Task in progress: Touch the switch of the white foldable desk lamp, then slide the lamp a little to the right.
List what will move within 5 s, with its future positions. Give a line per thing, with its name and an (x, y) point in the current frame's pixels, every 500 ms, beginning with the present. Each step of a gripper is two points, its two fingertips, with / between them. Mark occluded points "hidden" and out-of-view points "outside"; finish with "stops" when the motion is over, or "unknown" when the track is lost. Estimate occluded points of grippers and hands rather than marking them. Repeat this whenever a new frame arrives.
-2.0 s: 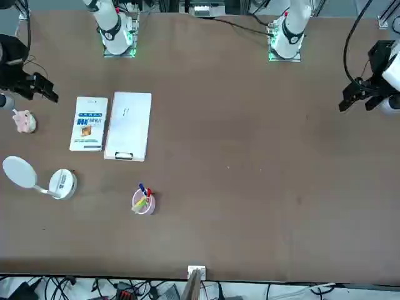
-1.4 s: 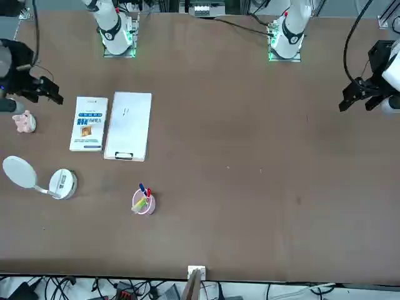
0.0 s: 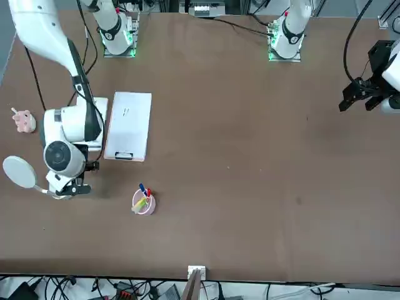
left gripper: (71, 178)/(68, 178) (69, 180)/(66, 180) (68, 179)/(65, 179) (67, 180)/(65, 180) (67, 180)/(65, 180) (68, 181)/(65, 181) (68, 181)/(66, 181) (68, 181)/(66, 181) (69, 181)/(66, 181) (70, 181)/(64, 179) (71, 182)/(59, 175)

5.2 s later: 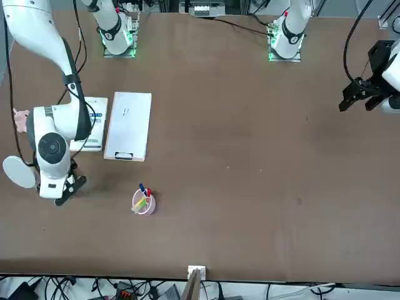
white foldable desk lamp: (40, 178) (40, 178) (40, 178) (40, 178) (40, 178) (40, 178) (39, 178) (38, 178) (35, 173) (29, 159) (28, 148)
left gripper: (71, 182)/(57, 173) (68, 184)/(52, 169) (63, 189)/(53, 170) (61, 192)/(57, 172) (59, 193)/(57, 172) (54, 193)/(55, 173) (53, 193)/(55, 173) (53, 193)/(57, 172) (49, 189)/(58, 170) (40, 176)/(60, 165) (37, 167)/(62, 163)

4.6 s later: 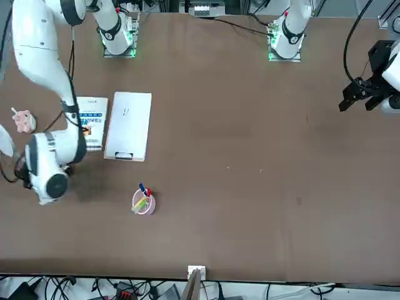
white foldable desk lamp: (28, 155) (28, 146) (30, 148) (31, 149) (31, 149) (33, 149) (37, 149) (37, 153) (37, 156) stops
left gripper: (38, 172)/(60, 164) (37, 165)/(62, 163) (40, 167)/(65, 163) (41, 169)/(66, 163) (41, 169)/(66, 163) (41, 169)/(67, 162) (41, 170)/(68, 162) (41, 170)/(68, 162) (41, 171)/(68, 162) (44, 174)/(70, 164) (54, 178)/(78, 165)

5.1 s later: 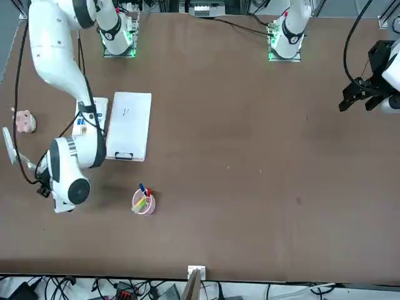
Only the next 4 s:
left gripper: (57, 179)/(81, 166) (60, 165)/(85, 158) (52, 129)/(79, 129) (44, 105)/(73, 106) (39, 89)/(68, 88) (29, 90)/(59, 90) (38, 88)/(67, 91) (37, 90)/(63, 94) (29, 91)/(55, 95)

